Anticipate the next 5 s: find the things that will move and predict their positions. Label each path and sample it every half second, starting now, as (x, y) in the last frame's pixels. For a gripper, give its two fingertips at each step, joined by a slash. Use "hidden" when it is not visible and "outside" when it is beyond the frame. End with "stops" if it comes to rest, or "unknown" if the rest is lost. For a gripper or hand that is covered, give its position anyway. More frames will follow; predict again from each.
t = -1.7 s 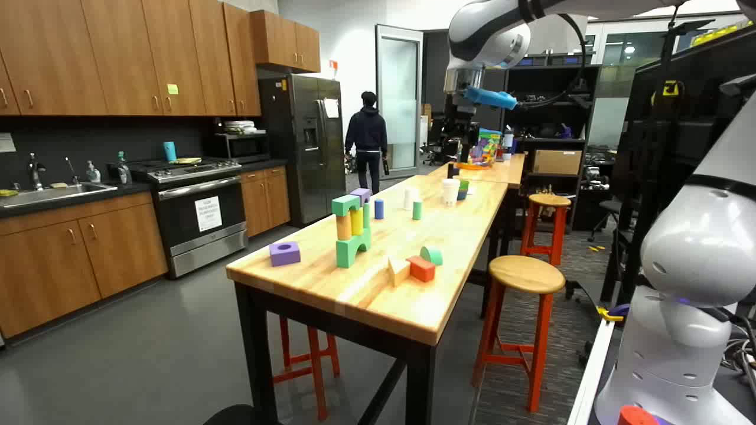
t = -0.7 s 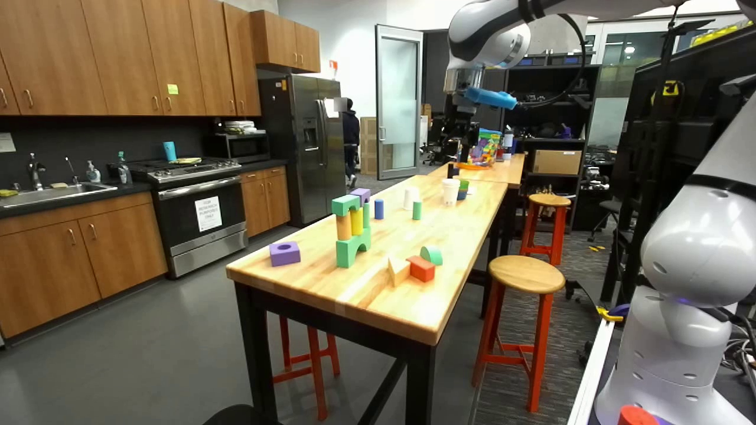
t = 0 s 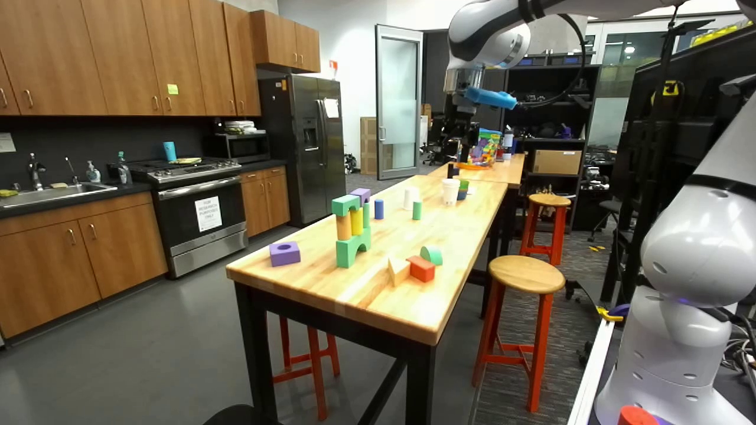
gripper: (462, 165)/(439, 164) (462, 165)/(439, 164) (462, 165)/(439, 164) (462, 165)/(439, 164) (462, 165)/(439, 164) (462, 165)/(439, 164) (458, 167)/(434, 167) (445, 168)/(426, 172) (435, 172)/(421, 179) (434, 174)/(420, 180) (425, 179)/(414, 187)

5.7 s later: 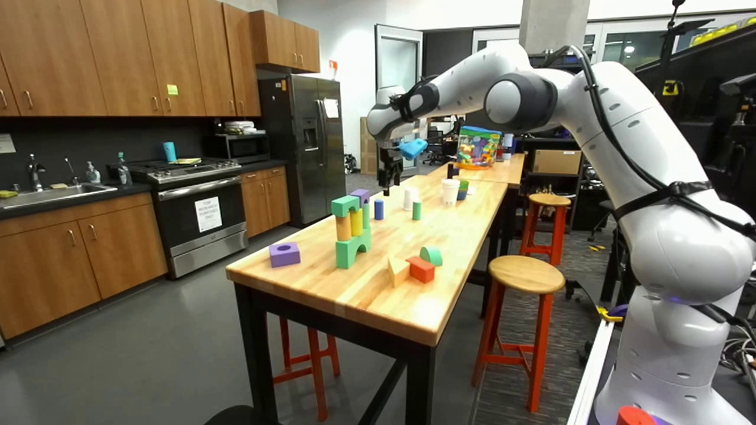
gripper: (398, 186)/(388, 196) (391, 184)/(381, 194) (387, 196)/(379, 204) (389, 204)/(384, 212) (388, 204)/(383, 212) (385, 198)/(380, 207) (383, 194)/(376, 205) (378, 200)/(368, 211) stops

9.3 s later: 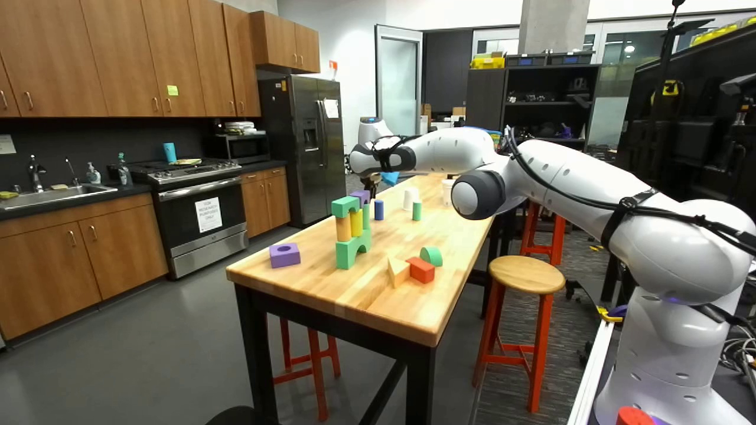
gripper: (373, 198)/(367, 211) (376, 197)/(367, 210) (381, 200)/(368, 211) (384, 200)/(369, 211) (383, 199)/(369, 210) (376, 199)/(363, 211) (372, 198)/(359, 210) (376, 195)/(363, 207) (380, 189)/(369, 201) (408, 184)/(400, 196) (412, 184)/(409, 195)

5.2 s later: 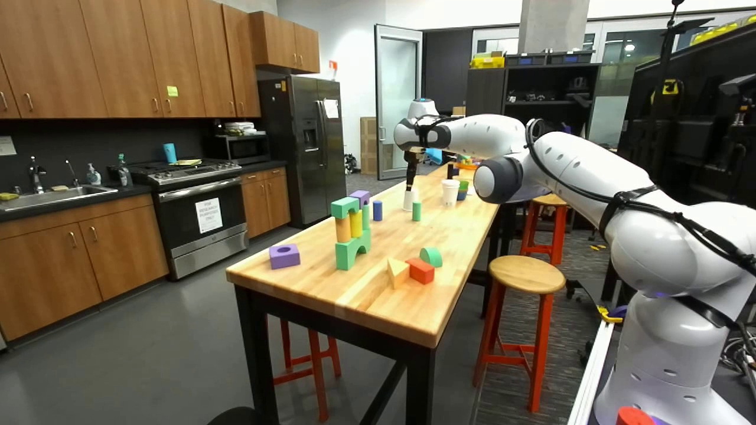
gripper: (411, 178)/(409, 189) (410, 175)/(405, 186) (412, 177)/(402, 187) (411, 178)/(400, 188) (396, 183)/(380, 190) (393, 186)/(376, 193) (394, 186)/(377, 193) (395, 185)/(378, 192) (396, 185)/(378, 192) (391, 188)/(373, 195) (389, 191)/(371, 198)

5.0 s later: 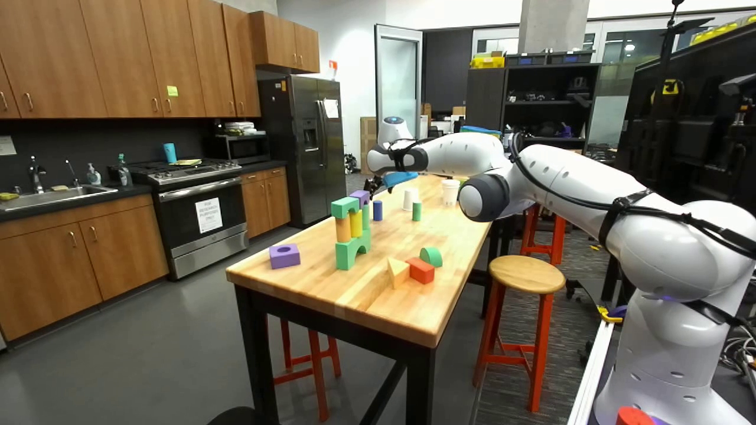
blue cylinder block: (378, 210) (378, 210) (378, 210) (378, 210) (377, 210) (376, 210) (378, 205) (384, 185) (372, 164) (370, 159) (363, 151)
gripper: (389, 191)/(371, 198) (386, 194)/(369, 201) (386, 197)/(369, 203) (386, 198)/(369, 204) (385, 200)/(368, 207) (378, 204)/(370, 207) (380, 202)/(373, 205) (390, 177)/(383, 180) (373, 150)/(366, 154) (373, 152)/(366, 155) (365, 147)/(360, 151)

